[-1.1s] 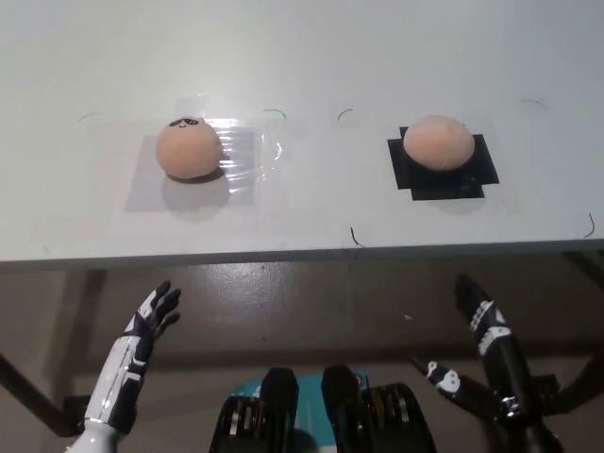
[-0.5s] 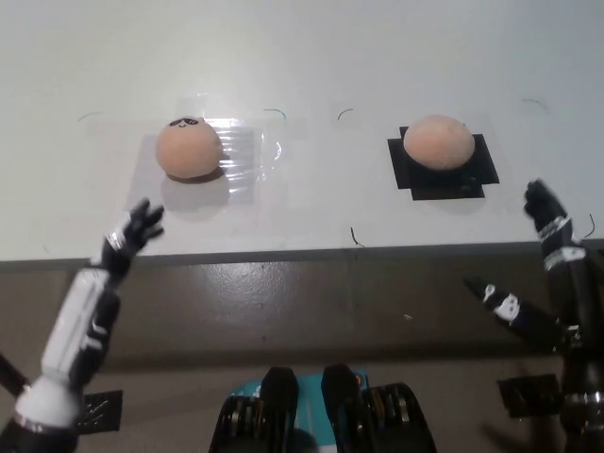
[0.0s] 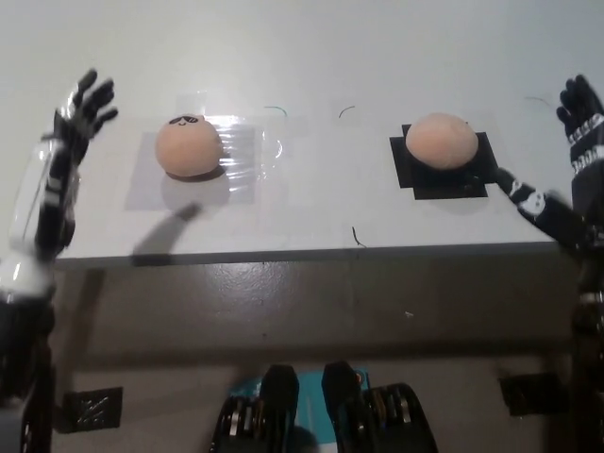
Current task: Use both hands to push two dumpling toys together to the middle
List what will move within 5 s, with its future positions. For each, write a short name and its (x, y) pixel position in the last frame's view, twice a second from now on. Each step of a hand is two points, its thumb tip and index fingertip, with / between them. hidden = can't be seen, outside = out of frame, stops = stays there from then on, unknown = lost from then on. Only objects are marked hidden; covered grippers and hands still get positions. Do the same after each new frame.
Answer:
plush dumpling with sunglasses: (189, 146) (186, 144) (186, 144) (186, 143) (186, 143) (199, 148) (228, 155) (244, 157) (256, 159) (273, 166) (284, 179)
plush dumpling with smile: (442, 142) (442, 140) (442, 139) (444, 138) (444, 138) (438, 139) (421, 142) (398, 145) (375, 146) (359, 149) (340, 159)
left robot hand: (61, 114)/(93, 71) (91, 54)/(119, 24) (118, 36)/(140, 22) (118, 35)/(129, 32) (140, 54)/(142, 57) (187, 81)/(188, 83) (220, 89)/(221, 88) (236, 84)/(238, 80) (250, 83)/(253, 77) (266, 98)/(270, 90) (266, 138)/(271, 129)
right robot hand: (496, 171)/(580, 76) (497, 128)/(572, 68) (484, 113)/(549, 73) (482, 106)/(544, 69) (477, 110)/(536, 76) (447, 129)/(501, 96) (405, 139)/(455, 105) (376, 137)/(427, 101) (350, 141)/(401, 103) (333, 151)/(385, 110) (313, 165)/(365, 119)

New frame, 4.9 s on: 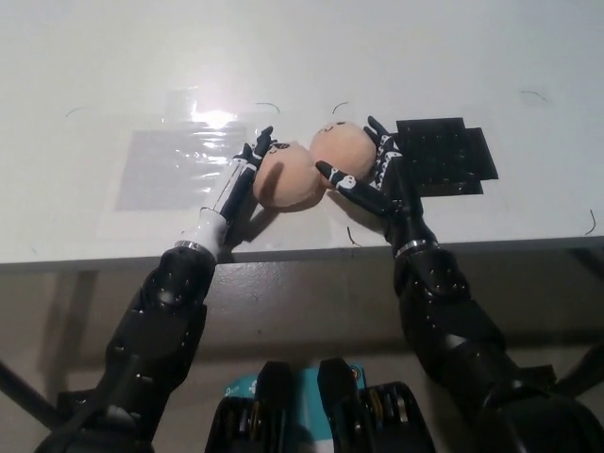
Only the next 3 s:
plush dumpling with sunglasses: (286, 175) (280, 189) stops
plush dumpling with smile: (343, 154) (335, 169) stops
left robot hand: (266, 137)/(271, 127) (261, 141)/(264, 130) (247, 140)/(245, 126) (225, 141)/(226, 110) (205, 258)/(216, 204) (145, 342)/(167, 277) (100, 371)/(121, 317)
right robot hand: (317, 163)/(370, 117) (311, 168)/(361, 124) (328, 172)/(380, 125) (359, 171)/(430, 144) (404, 257)/(459, 193) (432, 356)/(486, 257) (440, 377)/(493, 290)

